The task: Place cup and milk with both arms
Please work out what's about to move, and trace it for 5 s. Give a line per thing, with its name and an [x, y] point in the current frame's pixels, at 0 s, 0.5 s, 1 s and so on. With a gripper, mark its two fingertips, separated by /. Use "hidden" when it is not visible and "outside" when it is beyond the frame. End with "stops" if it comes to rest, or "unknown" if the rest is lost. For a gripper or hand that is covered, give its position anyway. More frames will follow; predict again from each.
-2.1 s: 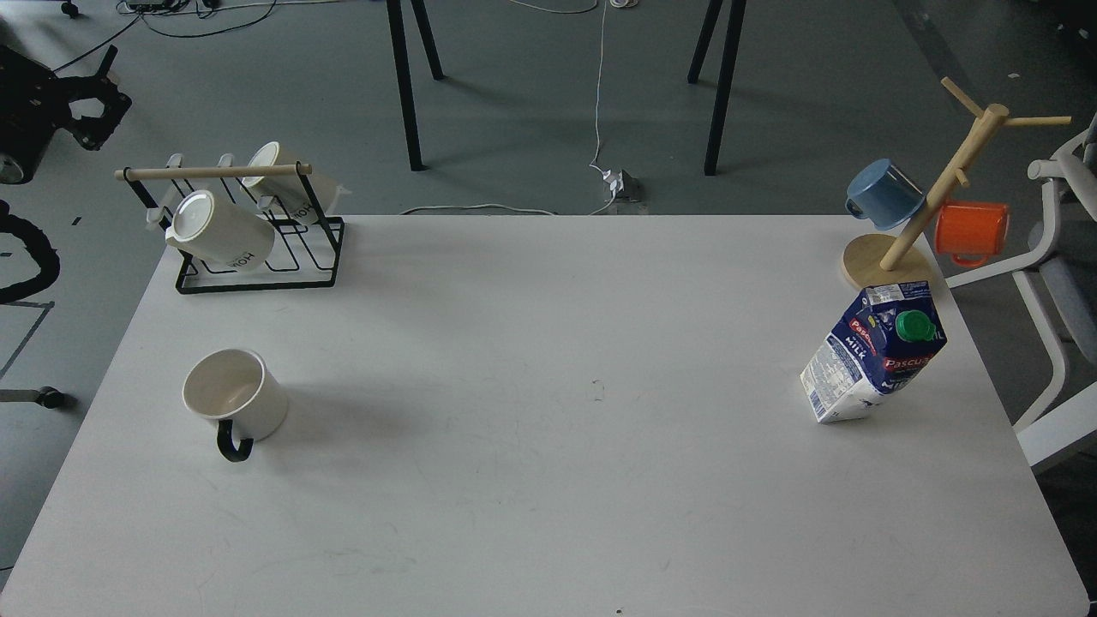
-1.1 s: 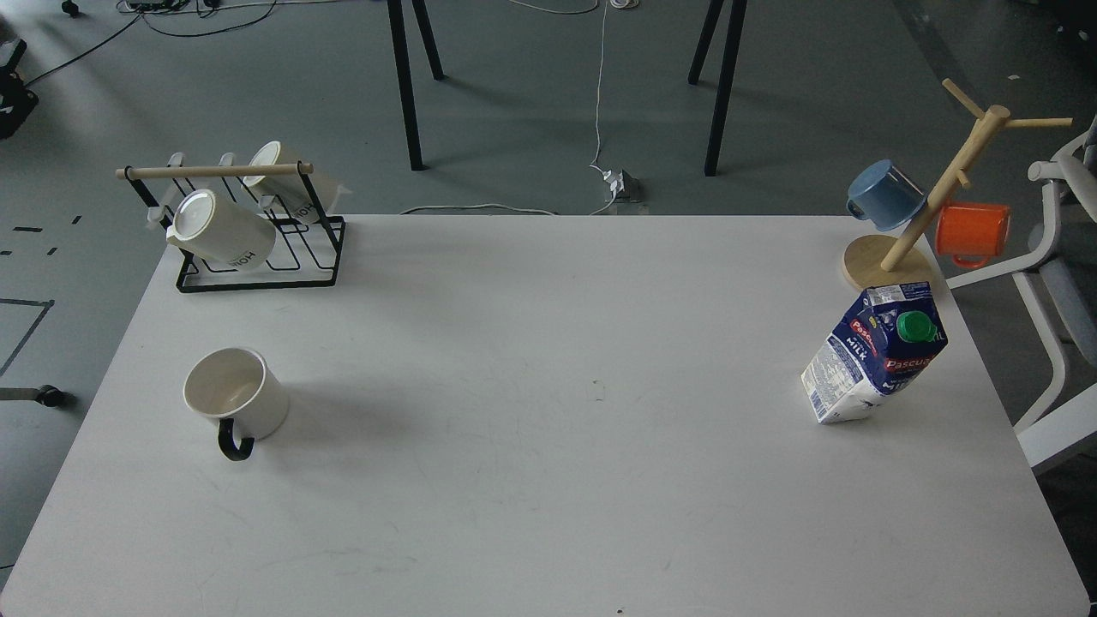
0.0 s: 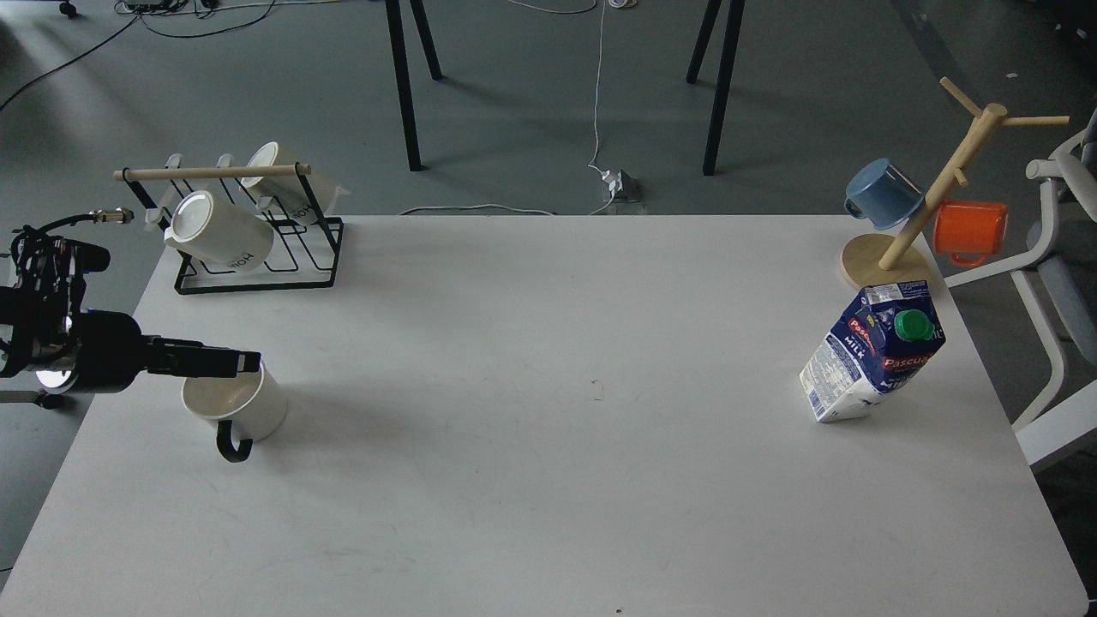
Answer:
white mug with black handle: [235, 399] [235, 399] [235, 399] [235, 399] [235, 399] [235, 399] [235, 399] [237, 406] [315, 342] [488, 366] [539, 419]
robot's left gripper: [205, 407]/[148, 378] [176, 332]/[122, 324] [157, 328]/[89, 323] [170, 374]/[106, 352] [178, 397]/[116, 375] [187, 432]/[127, 409] [205, 432]/[172, 419] [193, 434]/[192, 434] [245, 364]/[244, 363] [441, 380]/[438, 377] [489, 426]/[479, 415]

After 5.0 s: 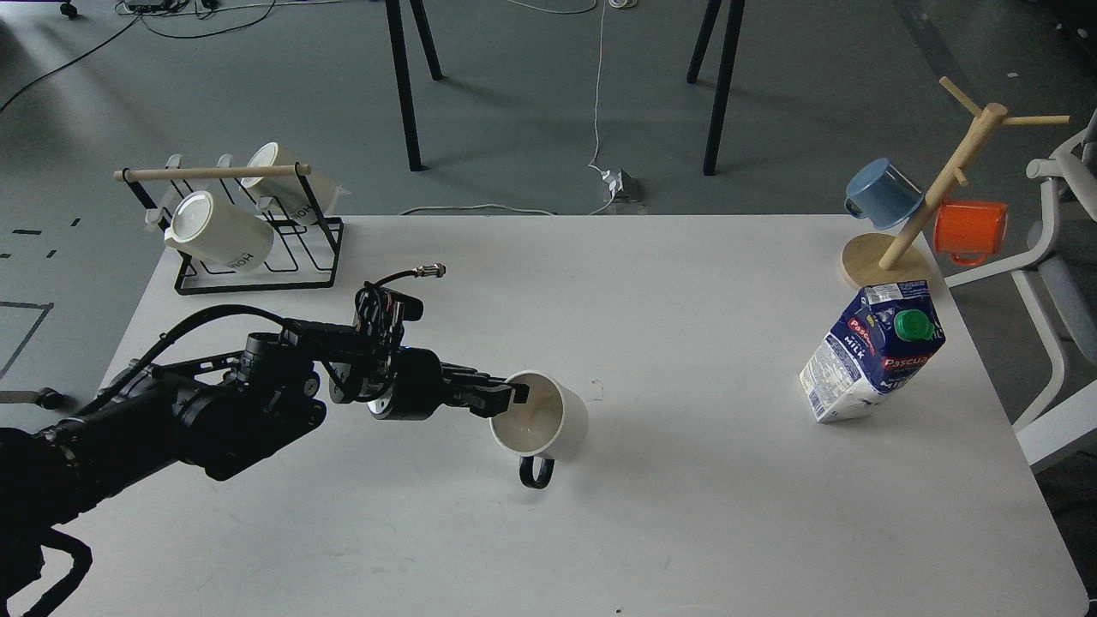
blue and white milk carton: [871, 351] [871, 351] [871, 351] [871, 351] [871, 351] [871, 351] [871, 351] [870, 351] [802, 330] [719, 333] [681, 367]
robot's left gripper: [489, 426]/[479, 415] [486, 415]/[461, 392] [403, 224]/[377, 246] [145, 126]/[183, 184] [150, 161]/[190, 218] [161, 188]/[200, 244] [172, 203]/[210, 258] [171, 207]/[209, 262] [167, 210]/[204, 265] [165, 221]/[201, 276] [166, 223]/[202, 278]
robot's right gripper: outside outside outside outside/[1025, 468] [984, 428]/[911, 460] [921, 399]/[849, 427] [928, 350]/[853, 378] [896, 349]/[851, 365] [852, 331]/[815, 346] [737, 332]/[701, 353] [705, 365]/[670, 388]

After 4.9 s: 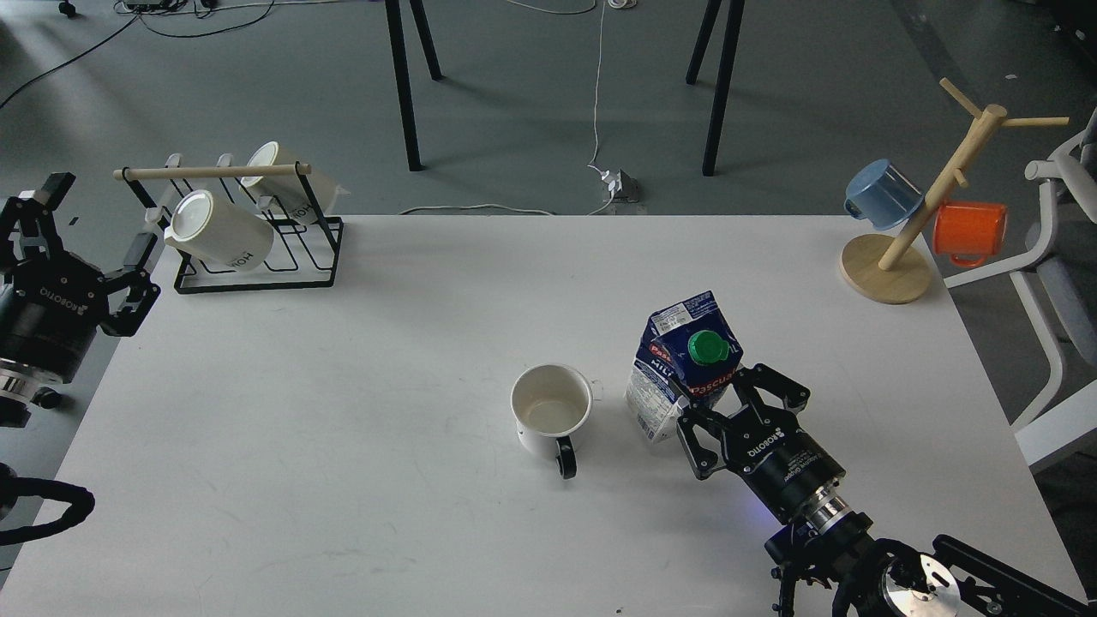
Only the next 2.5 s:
blue and white milk carton: [682, 365] [677, 375] [680, 397] stops
robot's right gripper: [706, 362]/[671, 385] [703, 368]/[661, 397] [710, 374]/[648, 418] [771, 426]/[711, 472] [1043, 368]/[958, 402] unknown

